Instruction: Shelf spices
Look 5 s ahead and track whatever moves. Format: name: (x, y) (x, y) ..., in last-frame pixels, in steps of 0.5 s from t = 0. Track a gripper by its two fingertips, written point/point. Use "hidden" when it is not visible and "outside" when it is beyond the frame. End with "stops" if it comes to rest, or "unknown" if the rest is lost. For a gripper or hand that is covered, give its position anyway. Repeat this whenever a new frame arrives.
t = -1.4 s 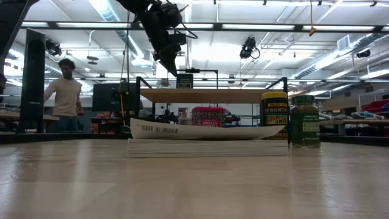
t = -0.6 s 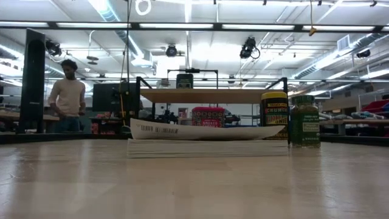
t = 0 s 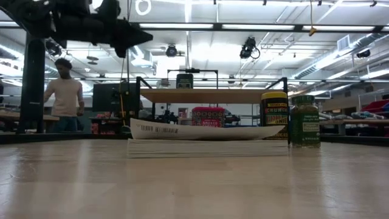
red spice tin: (208, 126) (208, 126) (208, 126) (208, 126) (208, 126) (208, 126) (206, 120) (205, 113) (204, 107) (202, 54) (216, 67)
dark green spice tin: (185, 84) (188, 84) (191, 84) stops
wooden shelf with black frame: (211, 109) (216, 109) (221, 109) (225, 109) stops
robot's left gripper: (153, 36)/(153, 36) (173, 72)/(174, 66) (181, 52)/(183, 42) outside (123, 8)/(125, 3) (124, 7)/(125, 3) (124, 5)/(125, 1) (124, 5)/(125, 1) (125, 9)/(125, 5) stops
robot's right gripper: outside outside outside (253, 3)/(250, 16) (227, 57)/(223, 62) (213, 94)/(206, 97) (211, 110)/(205, 109) (218, 123)/(213, 122) (214, 103)/(209, 102) (207, 45)/(206, 46) (222, 64)/(221, 65)

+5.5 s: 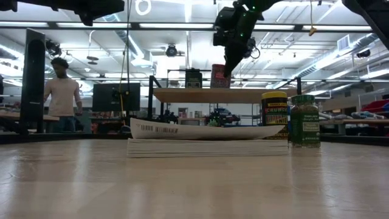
red spice tin: (221, 77) (215, 82) stops
robot's right gripper: (225, 76)/(225, 76) (220, 73)/(220, 74) (221, 72)/(221, 72) (209, 62)/(207, 62) (223, 79)/(223, 79) (219, 89)/(219, 89) (215, 88)/(215, 88) (217, 88)/(217, 88) (215, 86)/(215, 86) (218, 64)/(218, 64) (222, 67)/(222, 67)

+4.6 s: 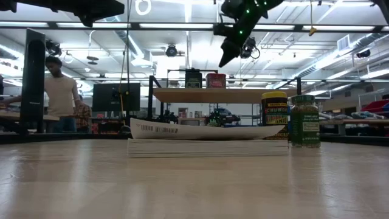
robot's right gripper: (220, 66)/(220, 66) (222, 67)/(222, 67) (223, 71)/(223, 71) (221, 77)/(221, 77) (212, 69)/(212, 69) (209, 70)/(209, 70) (206, 69)/(206, 69) (206, 52)/(206, 52) (223, 56)/(223, 56) (213, 70)/(211, 70) (211, 75)/(210, 74)

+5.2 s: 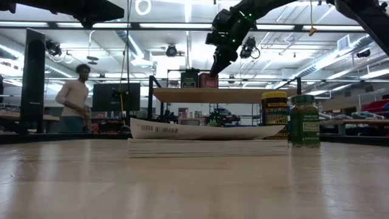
robot's left gripper: (124, 15)/(125, 12) (124, 16)/(124, 13) (129, 20)/(130, 17) (190, 24)/(190, 24) (208, 57)/(208, 57) (204, 69)/(204, 69) (208, 81)/(208, 81) (205, 82)/(205, 82) (203, 83)/(203, 83) (203, 83)/(203, 83) (203, 68)/(203, 68)
robot's right gripper: (212, 76)/(210, 75) (208, 69)/(207, 68) (211, 37)/(212, 36) (221, 49)/(221, 49) (219, 59)/(219, 59) (210, 75)/(210, 75) (213, 79)/(213, 79) (213, 80)/(213, 80) (214, 81)/(214, 81) (215, 82)/(215, 82) (221, 69)/(221, 69)

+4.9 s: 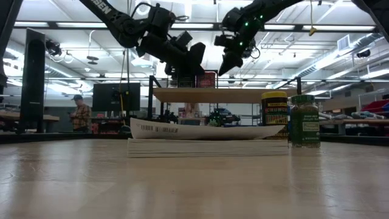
yellow-lidded spice jar: (275, 119) (275, 119) (275, 119) (275, 119) (275, 119) (275, 119) (275, 119) (275, 119) (275, 119) (280, 119) (282, 114)
robot's left gripper: (205, 72)/(205, 72) (189, 46)/(189, 46) (194, 48)/(194, 48) (226, 48)/(227, 45) (254, 79)/(266, 72) (261, 76)/(276, 67) (261, 90)/(279, 83) (265, 94)/(283, 86) (270, 105)/(289, 98) (276, 105)/(290, 99) (278, 99)/(292, 94)
robot's right gripper: (219, 75)/(219, 75) (233, 29)/(233, 29) (263, 16)/(263, 16) (268, 11)/(268, 13) outside/(274, 9) outside outside outside stops

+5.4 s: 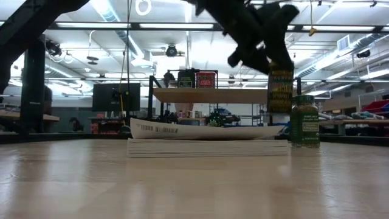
yellow-lidded spice jar: (281, 87) (262, 51) (241, 65) (237, 71) (233, 76) (232, 78) (233, 77) (232, 78) stops
robot's left gripper: (277, 75)/(291, 69) (261, 37)/(272, 33) (239, 53)/(249, 51) (228, 63)/(237, 62) (229, 71)/(239, 69) (230, 70)/(242, 68) (231, 63)/(243, 60) (230, 62)/(242, 59) (227, 58)/(239, 56) outside outside
robot's right gripper: outside outside outside outside outside outside outside outside outside outside outside/(294, 2)

